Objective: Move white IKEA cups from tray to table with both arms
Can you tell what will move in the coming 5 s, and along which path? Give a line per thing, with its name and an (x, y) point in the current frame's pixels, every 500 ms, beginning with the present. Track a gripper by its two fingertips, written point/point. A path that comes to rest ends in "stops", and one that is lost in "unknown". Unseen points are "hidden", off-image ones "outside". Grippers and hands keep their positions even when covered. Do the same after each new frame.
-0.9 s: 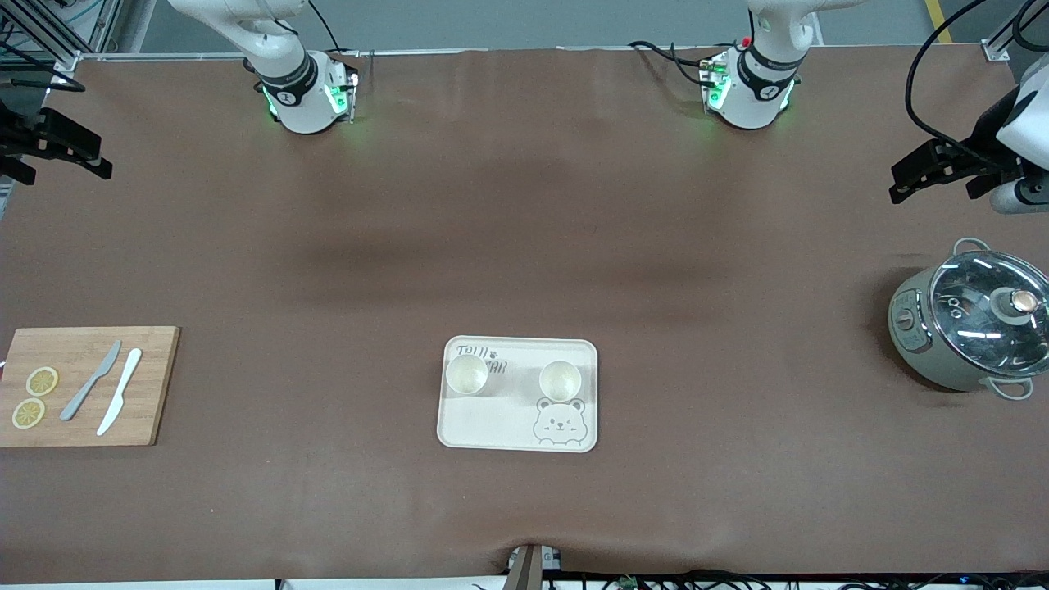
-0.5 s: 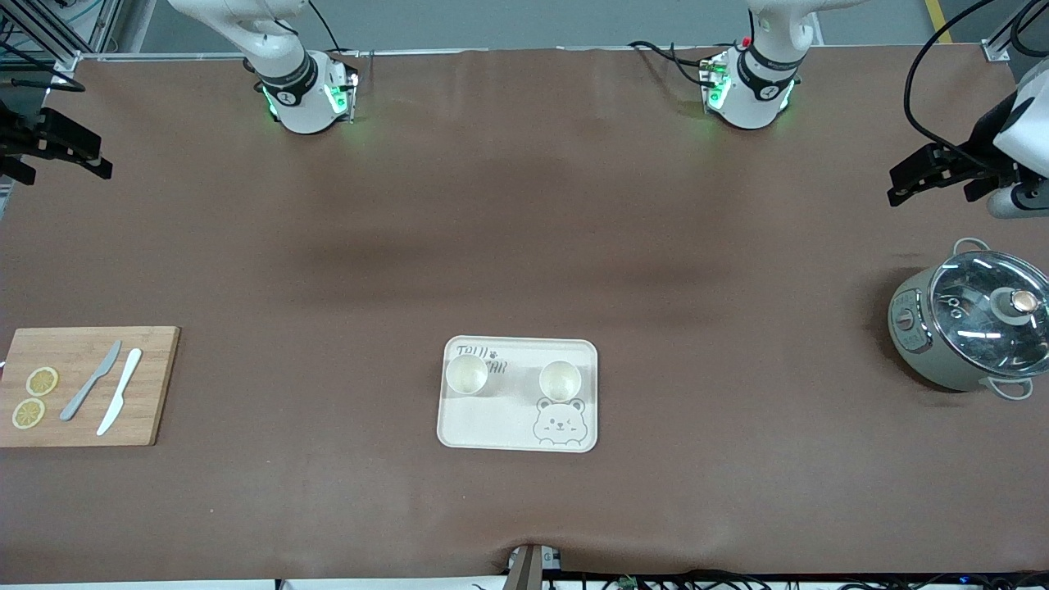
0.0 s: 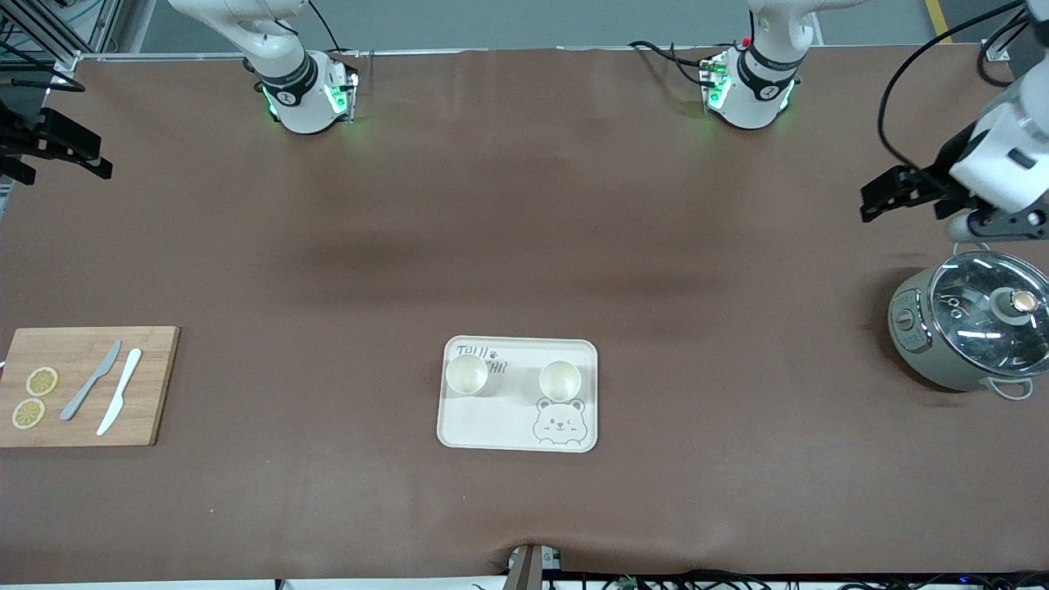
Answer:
white cup: (561, 380) (561, 380) (561, 380) (561, 380) (561, 380) (561, 380) (574, 384) (665, 375) (730, 360) (750, 360) (756, 357)
robot's left gripper: (868, 216)/(935, 212) (731, 274)/(789, 264) (604, 325)/(651, 305) (571, 372)/(610, 355) (559, 375)/(589, 362) (569, 377)/(574, 374) (581, 385)/(583, 384) (678, 369)/(679, 368) (745, 349)/(747, 348) (764, 353)/(764, 352) (762, 355)/(773, 344)
robot's right gripper: (37, 178)/(108, 172) (37, 178)/(108, 173) (37, 178)/(108, 173) (36, 179)/(108, 172) (47, 185)/(119, 177) (95, 233)/(159, 225) (181, 283)/(239, 269) (271, 325)/(324, 316) (332, 364)/(377, 360) (390, 357)/(432, 365) (430, 351)/(468, 363)

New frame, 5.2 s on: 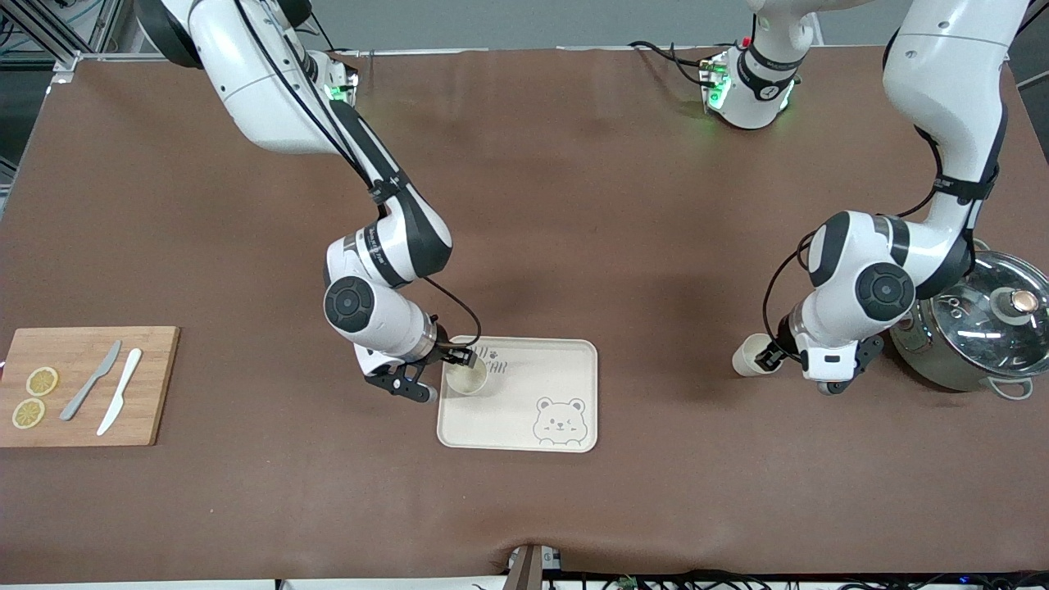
white cup: (467, 374) (436, 361) (405, 348) (367, 337) (313, 326) (258, 316) (234, 311) stops
robot's left gripper: (762, 360)/(780, 341) (796, 351)/(834, 321) (835, 314)/(892, 295) (832, 286)/(901, 278) (877, 285)/(950, 280) (880, 260)/(955, 254) (888, 221)/(959, 216) (886, 219)/(956, 213) (881, 216)/(950, 211) (881, 205)/(950, 200) (881, 208)/(950, 202)
robot's right gripper: (442, 353)/(469, 362) (452, 361)/(453, 362) (431, 347)/(432, 348) (328, 324)/(329, 324) (237, 307)/(238, 307) (211, 312)/(212, 312) (215, 310)/(217, 309) (186, 321)/(220, 317) (112, 346)/(168, 333) (98, 301)/(160, 298) (44, 186)/(114, 183)

